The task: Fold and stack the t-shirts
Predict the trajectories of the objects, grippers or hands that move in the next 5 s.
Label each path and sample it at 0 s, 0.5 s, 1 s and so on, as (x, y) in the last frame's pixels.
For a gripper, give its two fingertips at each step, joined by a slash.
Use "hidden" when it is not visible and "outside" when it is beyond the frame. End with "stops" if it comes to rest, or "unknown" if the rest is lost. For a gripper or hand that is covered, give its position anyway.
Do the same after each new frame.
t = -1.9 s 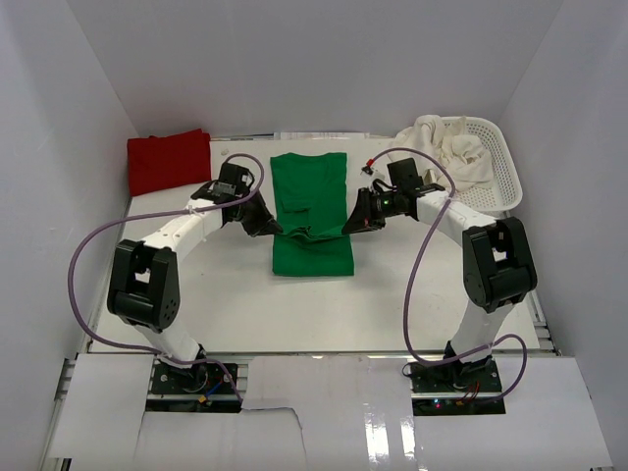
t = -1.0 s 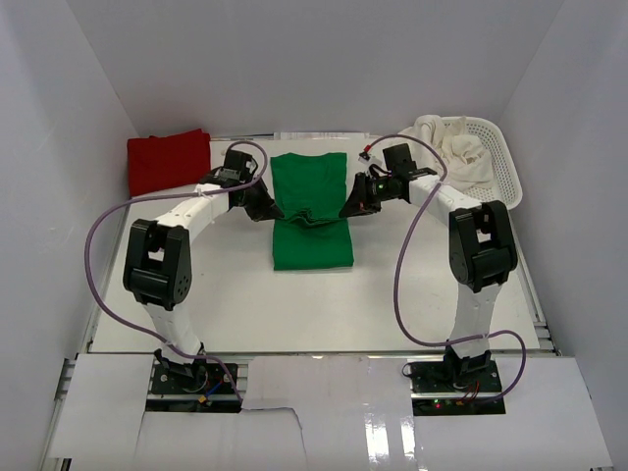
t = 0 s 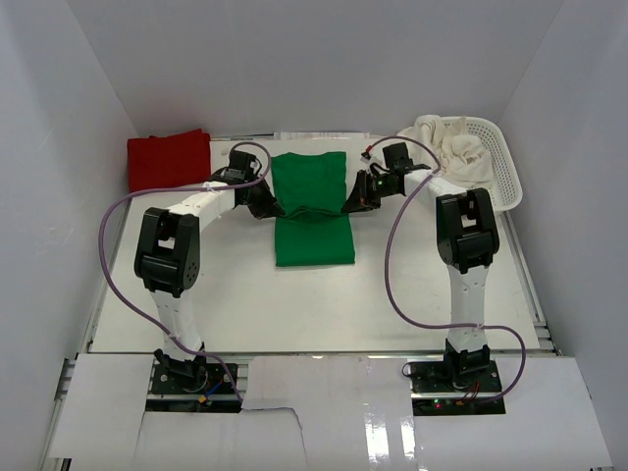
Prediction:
robot's left gripper: (283, 213)/(283, 213) (282, 213)/(282, 213) (271, 221)/(291, 207) (264, 197)/(286, 183) (299, 245)/(307, 242) (307, 251)/(307, 251) (308, 257)/(308, 257) (309, 258)/(309, 258) (307, 263)/(307, 263) (302, 263)/(303, 262) (271, 244)/(292, 234)
robot's right gripper: (342, 211)/(342, 211) (341, 206)/(341, 206) (338, 200)/(345, 203) (337, 202)/(344, 205) (321, 210)/(322, 210) (301, 218)/(301, 218) (293, 224)/(293, 224) (289, 217)/(289, 217) (293, 189)/(293, 189) (305, 168)/(310, 165) (335, 243)/(344, 244)

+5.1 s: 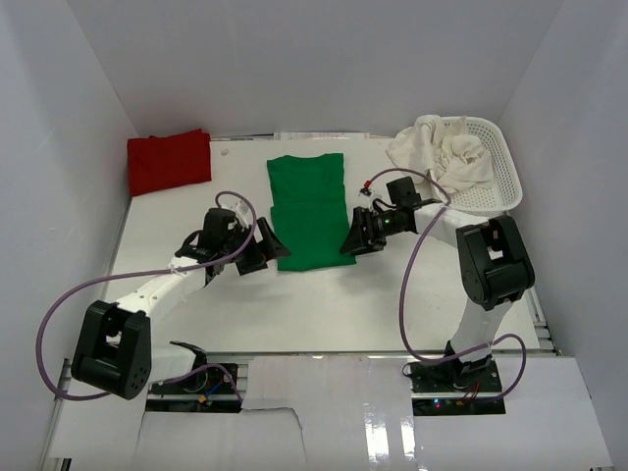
green t-shirt: (310, 213) (310, 213) (310, 213) (310, 213) (310, 213) (311, 214) (314, 225) (317, 235) (319, 255) (320, 254) (320, 247)
robot's left gripper: (268, 264)/(290, 253) (266, 283)/(288, 271) (268, 280)/(289, 269) (266, 277)/(286, 263) (269, 273)/(286, 261) (275, 267)/(287, 258) (280, 265)/(280, 265) (280, 281)/(280, 281) (282, 311)/(282, 311) (284, 297)/(284, 297) (283, 279)/(283, 279)
robot's right gripper: (340, 251)/(350, 253) (349, 262)/(363, 265) (347, 256)/(359, 260) (346, 257)/(352, 260) (349, 262)/(349, 262) (349, 263)/(349, 263) (349, 263)/(349, 263) (352, 285)/(352, 285) (360, 313)/(360, 313) (361, 305)/(361, 305) (359, 289)/(359, 289)

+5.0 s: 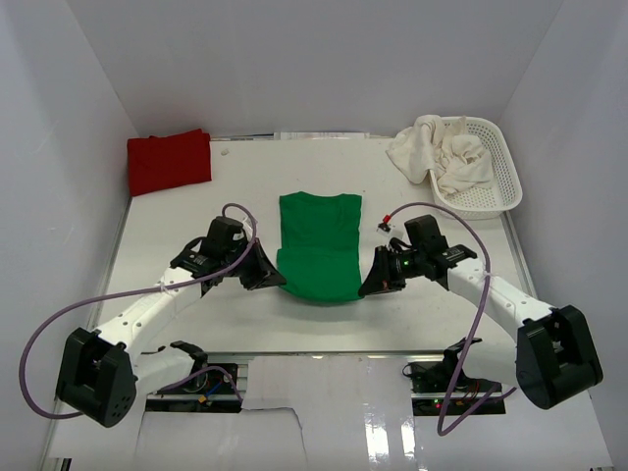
green t-shirt: (320, 248) (319, 237) (319, 232) (319, 229) (318, 221) (319, 216) (321, 208) (321, 211) (322, 202) stops
robot's left gripper: (284, 281)/(284, 281) (278, 251)/(278, 251) (284, 229)/(284, 229) (287, 216)/(287, 216) (289, 201)/(289, 201) (290, 196)/(290, 196) (293, 181)/(293, 181) (297, 186)/(297, 186) (299, 175)/(299, 175) (294, 175)/(294, 175) (292, 178)/(292, 178)
robot's right gripper: (359, 292)/(359, 292) (357, 259)/(357, 259) (357, 241)/(357, 241) (355, 222)/(355, 222) (353, 206)/(353, 206) (355, 200)/(355, 200) (357, 185)/(357, 185) (357, 189)/(357, 189) (360, 181)/(360, 181) (354, 171)/(354, 171) (350, 166)/(350, 166)

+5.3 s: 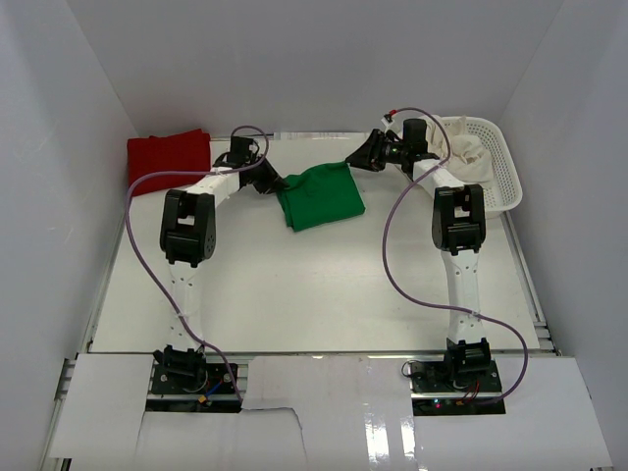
green t-shirt: (320, 196) (319, 197) (318, 197) (318, 200) (320, 213) (323, 237) (326, 258) (329, 269) (328, 268) stops
robot's left gripper: (286, 186)/(287, 185) (270, 177)/(282, 165) (286, 174)/(297, 164) (302, 186)/(312, 177) (312, 216)/(323, 209) (305, 241)/(318, 235) (300, 268)/(314, 263) (305, 275)/(319, 271) (303, 285)/(317, 281) stops
robot's right gripper: (347, 159)/(350, 163) (342, 164)/(347, 168) (335, 181)/(337, 182) (333, 196)/(333, 196) (338, 213)/(338, 213) (342, 239)/(342, 239) (346, 273)/(346, 273) (348, 277)/(348, 277) (345, 271)/(345, 271) (341, 263)/(341, 263) (338, 260)/(346, 259)

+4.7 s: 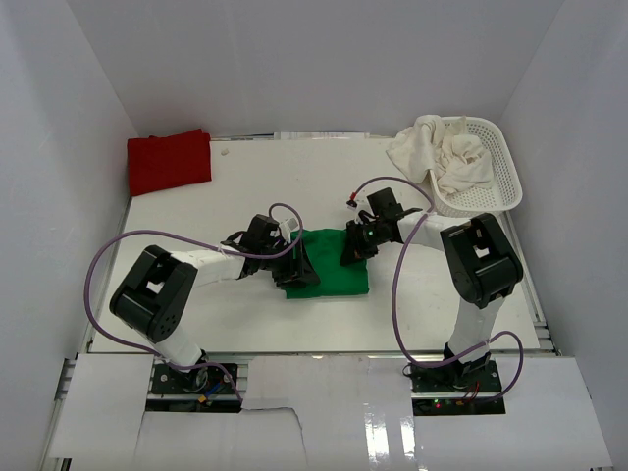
robot's left gripper: (306, 285)/(319, 281) (307, 250)/(322, 246) (310, 259)/(324, 255) (312, 238)/(327, 233) (321, 232)/(334, 226) (320, 229)/(323, 227) (318, 230)/(318, 230) (322, 237)/(322, 237) (318, 235)/(318, 235) (298, 230)/(298, 230) (268, 226)/(268, 226)
robot's right gripper: (341, 263)/(341, 263) (339, 250)/(347, 248) (334, 247)/(340, 247) (334, 243)/(340, 243) (327, 237)/(327, 237) (326, 232)/(326, 232) (328, 234)/(328, 234) stops

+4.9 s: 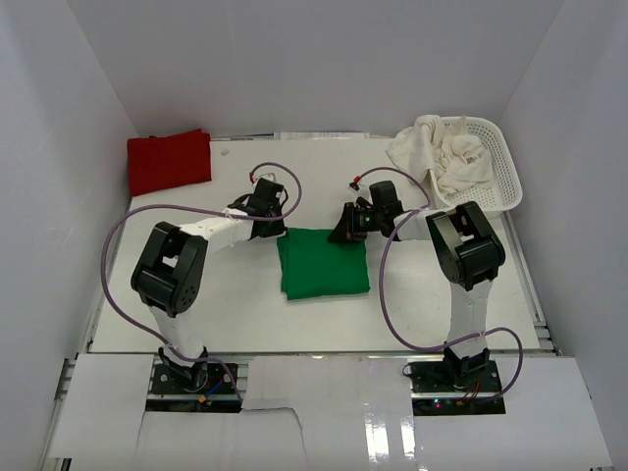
robot's left gripper: (278, 229)/(278, 229) (282, 217)/(282, 217) (306, 237)/(306, 237) (301, 244)/(301, 244) (300, 244)/(300, 244) (300, 244)/(300, 244) (299, 244)/(299, 244) (295, 245)/(295, 245) (293, 243)/(293, 242) (307, 278)/(307, 278) (313, 270)/(313, 270)
robot's right gripper: (329, 238)/(329, 238) (329, 238)/(329, 238) (329, 238)/(329, 238) (329, 238)/(329, 238) (334, 236)/(334, 236) (347, 234)/(347, 234) (374, 232)/(374, 232) (373, 221)/(373, 221) (352, 264)/(352, 264) (335, 275)/(335, 275) (324, 282)/(324, 282)

